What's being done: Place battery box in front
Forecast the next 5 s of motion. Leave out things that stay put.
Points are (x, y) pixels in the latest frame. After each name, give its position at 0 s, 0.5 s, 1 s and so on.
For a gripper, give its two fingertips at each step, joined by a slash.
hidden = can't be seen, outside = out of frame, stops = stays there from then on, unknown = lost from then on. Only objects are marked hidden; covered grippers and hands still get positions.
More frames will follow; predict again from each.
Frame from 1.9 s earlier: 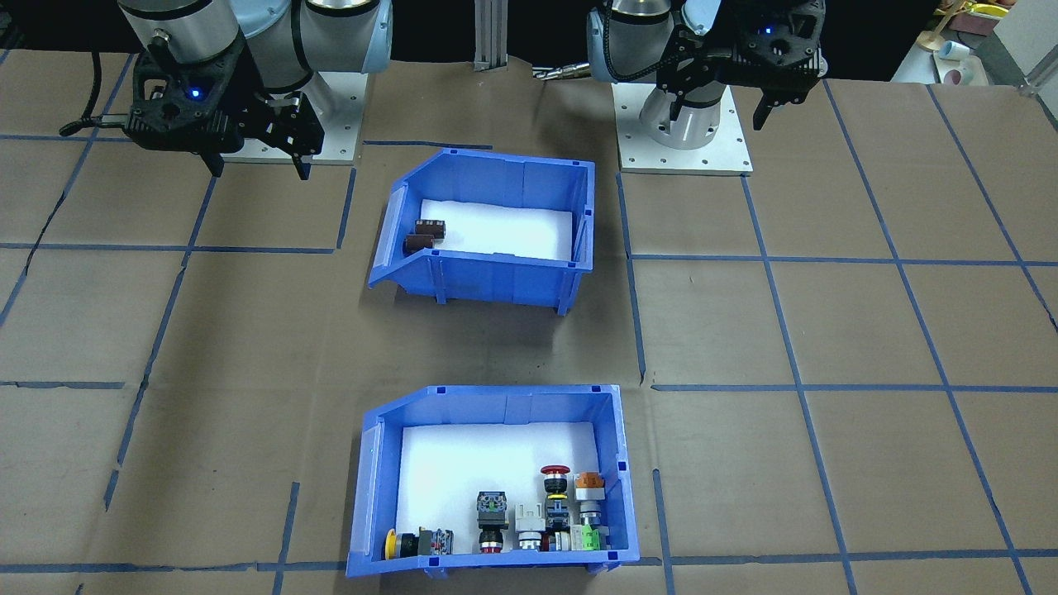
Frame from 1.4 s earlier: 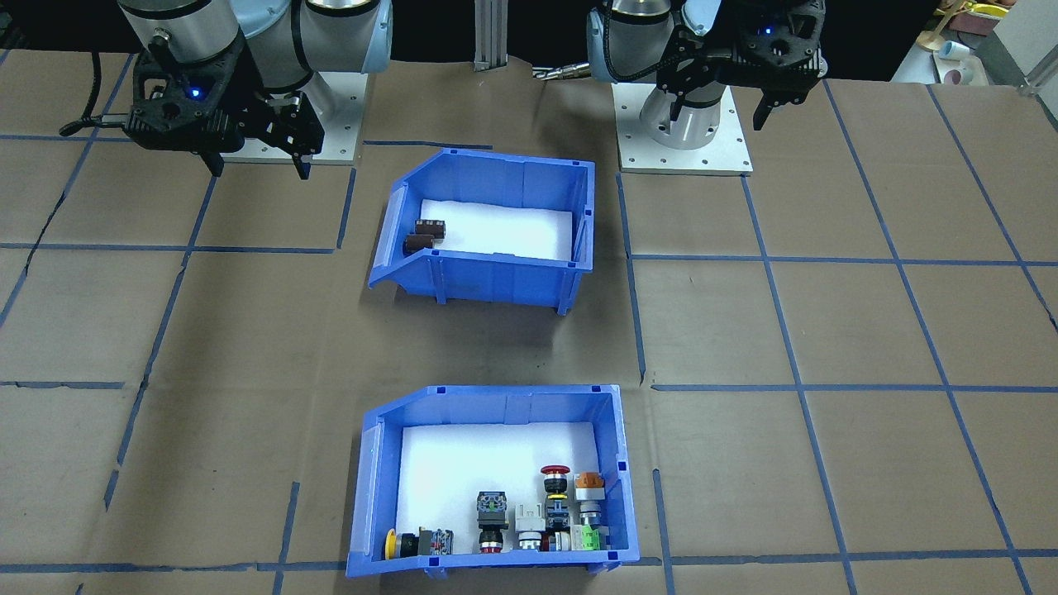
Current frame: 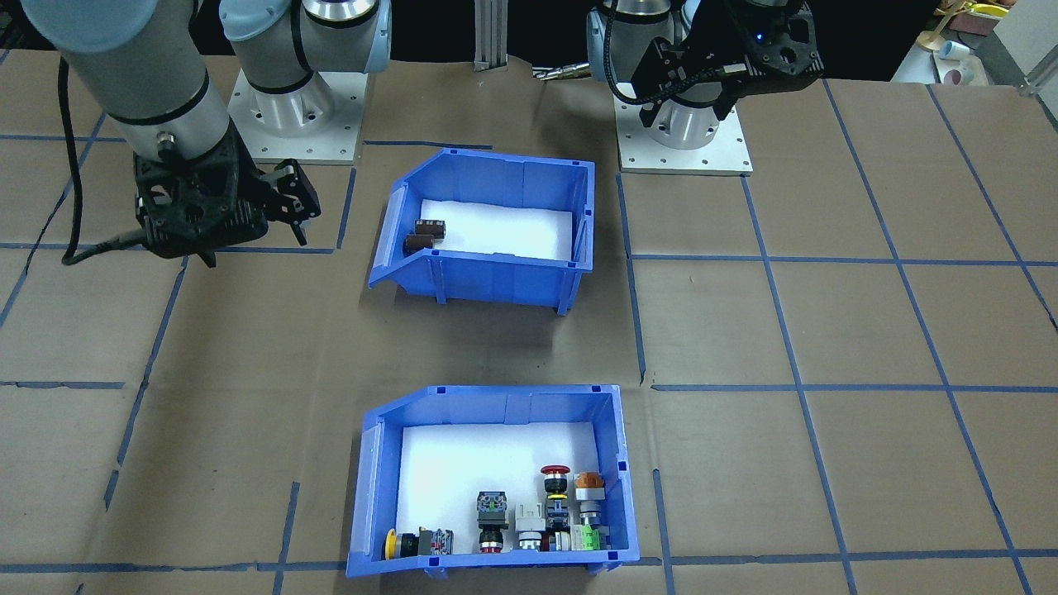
blue bin with batteries: (486, 228) (486, 228) (486, 228) (486, 228) (486, 228) (486, 228) (491, 227) (511, 222) (533, 223) (560, 231) (603, 255)
blue bin with push buttons: (493, 479) (493, 479) (493, 479) (493, 479) (493, 479) (493, 479) (493, 479) (493, 479) (479, 487) (444, 503) (264, 519)
robot's left gripper: (715, 115)/(648, 123) (661, 98)/(622, 136) (581, 112)/(563, 160) (536, 133)/(525, 176) (527, 150)/(519, 187) (521, 175)/(520, 182) (512, 184)/(512, 184) (533, 179)/(533, 179) (562, 174)/(562, 174) (587, 179)/(587, 179) (628, 202)/(628, 202)
robot's right gripper: (299, 243)/(216, 263) (296, 307)/(216, 351) (345, 370)/(285, 440) (446, 368)/(420, 447) (522, 335)/(520, 409) (537, 340)/(539, 407) (528, 368)/(529, 431) (520, 402)/(520, 410) (516, 412)/(516, 414) (482, 426)/(482, 428) (323, 437)/(322, 440)

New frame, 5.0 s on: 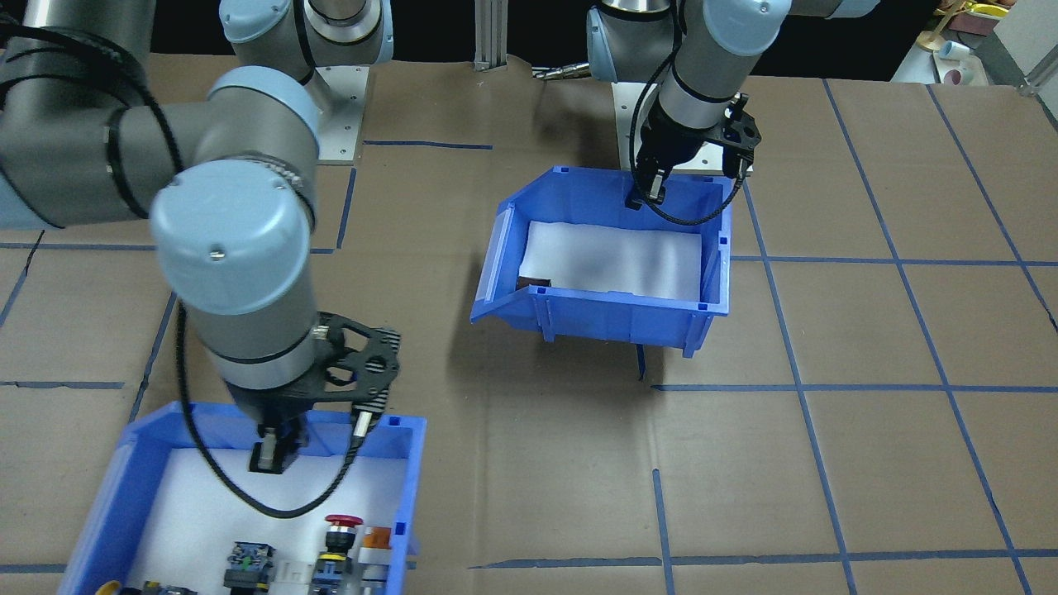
blue bin with batteries: (607, 258) (594, 314) (580, 371) (519, 436) (471, 484) (463, 477) stops
blue bin with push buttons: (246, 521) (181, 460) (115, 400) (125, 350) (135, 312) (138, 308) (164, 296) (199, 282) (270, 268) (341, 254) (406, 245)
robot's left gripper: (632, 205)/(632, 205) (657, 249)/(657, 249) (610, 308)/(610, 308) (527, 394)/(527, 394) (484, 408)/(484, 408) (484, 389)/(482, 418) (490, 363)/(488, 428) (511, 322)/(503, 385) (611, 239)/(568, 282) (699, 199)/(626, 201) (758, 171)/(679, 170)
robot's right gripper: (305, 436)/(304, 439) (158, 394)/(156, 397) (139, 321)/(138, 324) (150, 260)/(150, 262) (162, 243)/(161, 245) (165, 241)/(164, 244) (180, 229)/(179, 232) (229, 219)/(228, 222) (314, 212)/(314, 214) (383, 196)/(382, 199) (432, 188)/(432, 191)

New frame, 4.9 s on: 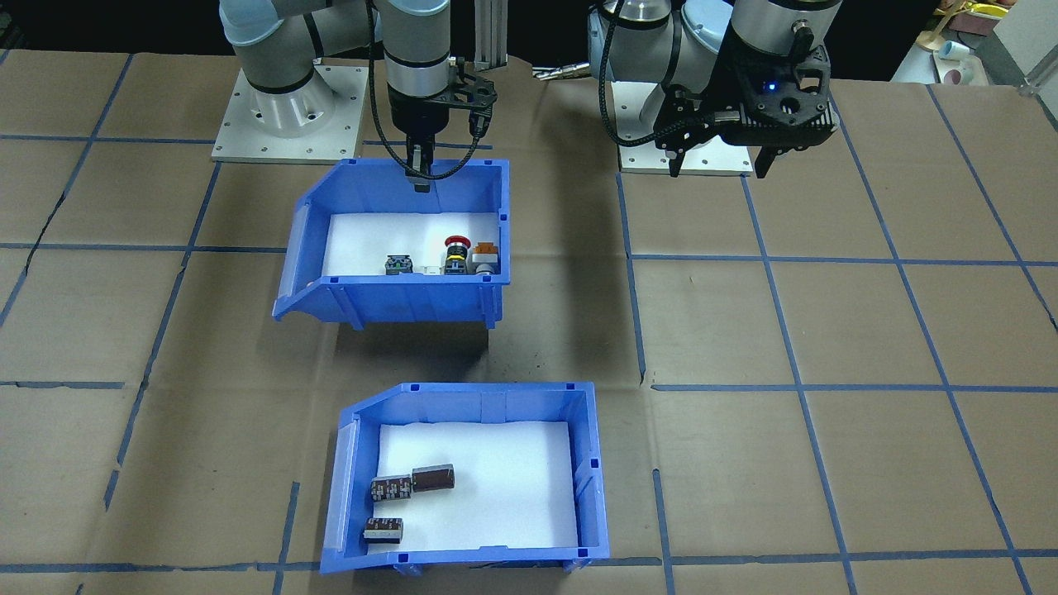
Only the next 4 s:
blue bin with push buttons: (398, 243) (434, 252) stops
robot's left gripper: (755, 173)/(676, 172) (735, 155)/(659, 150) (730, 134)/(656, 124) (760, 127)/(682, 121) stops
robot's right gripper: (424, 188)/(424, 190) (460, 181)/(456, 212) (463, 175)/(459, 216) (453, 174)/(444, 214) (419, 185)/(394, 228) (342, 205)/(280, 241) (313, 225)/(232, 236) (306, 233)/(223, 231) (284, 234)/(200, 229)

